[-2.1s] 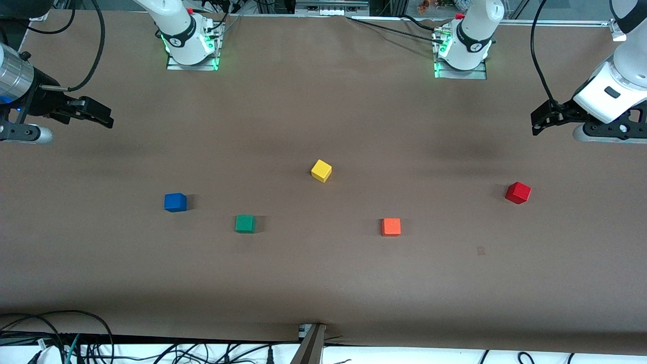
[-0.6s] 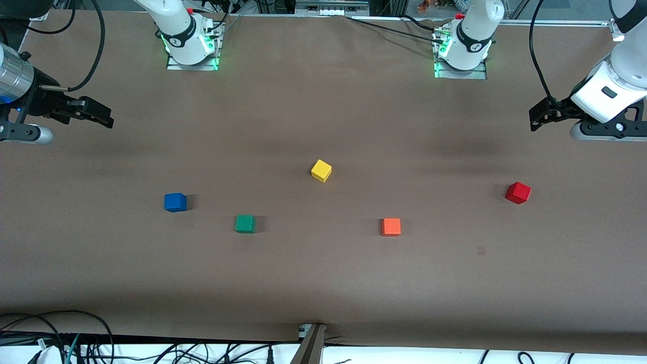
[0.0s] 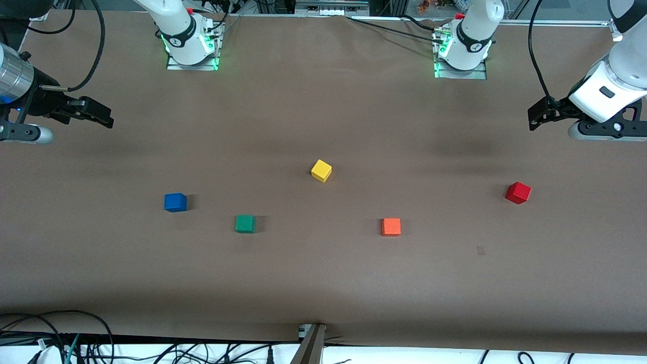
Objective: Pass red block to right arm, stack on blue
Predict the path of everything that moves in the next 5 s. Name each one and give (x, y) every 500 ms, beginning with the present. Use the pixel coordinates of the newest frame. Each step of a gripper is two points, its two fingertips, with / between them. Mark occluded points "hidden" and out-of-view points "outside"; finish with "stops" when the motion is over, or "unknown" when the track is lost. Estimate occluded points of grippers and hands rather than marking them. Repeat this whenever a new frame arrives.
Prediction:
red block: (518, 192) (518, 192) (518, 192) (518, 192) (518, 192) (518, 192) (518, 192) (516, 193) (503, 191) (479, 186) (455, 181)
robot's left gripper: (532, 126)/(573, 128) (532, 126)/(573, 127) (526, 127)/(565, 131) (531, 141)/(564, 151) (526, 161)/(554, 173) (515, 170)/(540, 183) (510, 179)/(534, 193) (507, 184)/(528, 196) (504, 188)/(518, 196) (494, 179)/(506, 191) (451, 170)/(455, 187)

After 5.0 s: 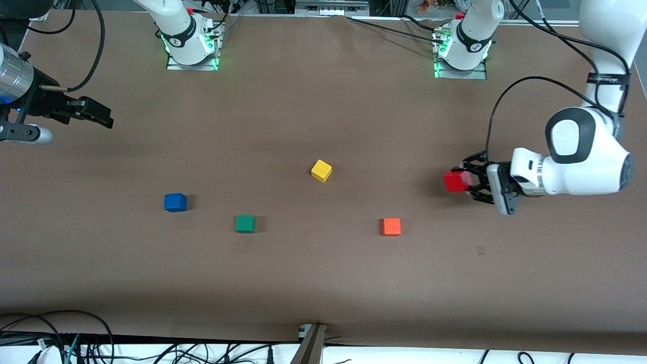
red block: (457, 181) (402, 171) (354, 172) (322, 165) (311, 164) (303, 162) (302, 161) (302, 163) (300, 164) (299, 165) (288, 171)
robot's left gripper: (453, 171)/(458, 187) (398, 159)/(399, 178) (353, 161)/(350, 181) (320, 158)/(318, 178) (305, 158)/(304, 179) (301, 155)/(299, 175) (299, 154)/(297, 174) (300, 156)/(298, 176) (299, 156)/(298, 176) (299, 155)/(298, 177) (305, 149)/(303, 183)
robot's right gripper: (70, 120)/(110, 124) (81, 127)/(119, 130) (143, 143)/(171, 139) (198, 161)/(206, 162) (231, 172)/(227, 175) (274, 175)/(270, 176) (288, 171)/(286, 172) (293, 170)/(290, 172) (304, 169)/(304, 170) (304, 170)/(304, 171) (291, 178)/(291, 179)

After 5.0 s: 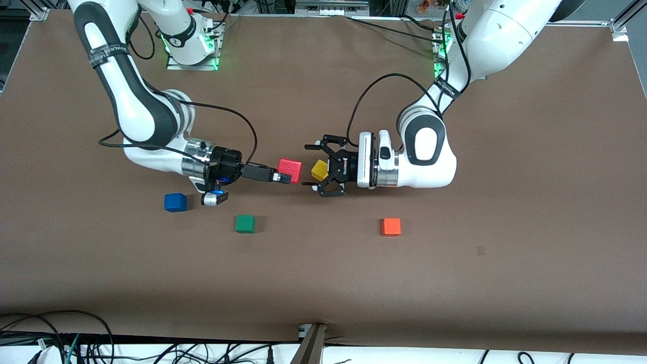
red block: (289, 171) (261, 173) (222, 174) (178, 175) (173, 184) (170, 194) (165, 199) stops
robot's left gripper: (305, 149)/(302, 183) (319, 151)/(315, 185) (380, 142)/(373, 176) (438, 132)/(438, 166) (489, 131)/(504, 164) (493, 121)/(523, 145) (519, 129)/(557, 146) (527, 132)/(567, 136) stops
robot's right gripper: (292, 178)/(292, 179) (263, 180)/(265, 181) (220, 183)/(229, 180) (171, 183)/(185, 180) (165, 190)/(179, 189) (161, 200)/(176, 199) (159, 206)/(174, 203) stops

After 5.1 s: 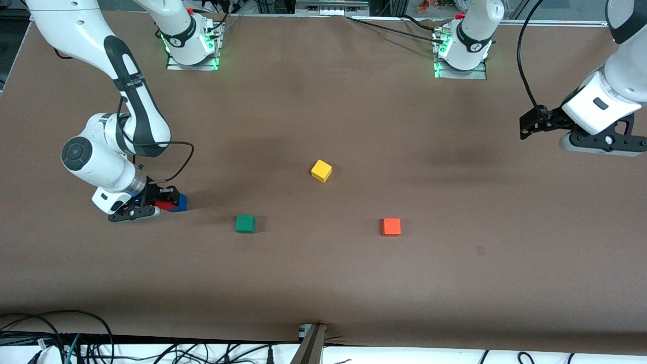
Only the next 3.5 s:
robot's right gripper: (159, 206)/(175, 204) (151, 207)/(178, 203) (136, 215)/(165, 211) (109, 195)/(140, 194) (66, 147)/(100, 147) (57, 108)/(94, 106) (66, 120)/(103, 118) (65, 121)/(103, 119)

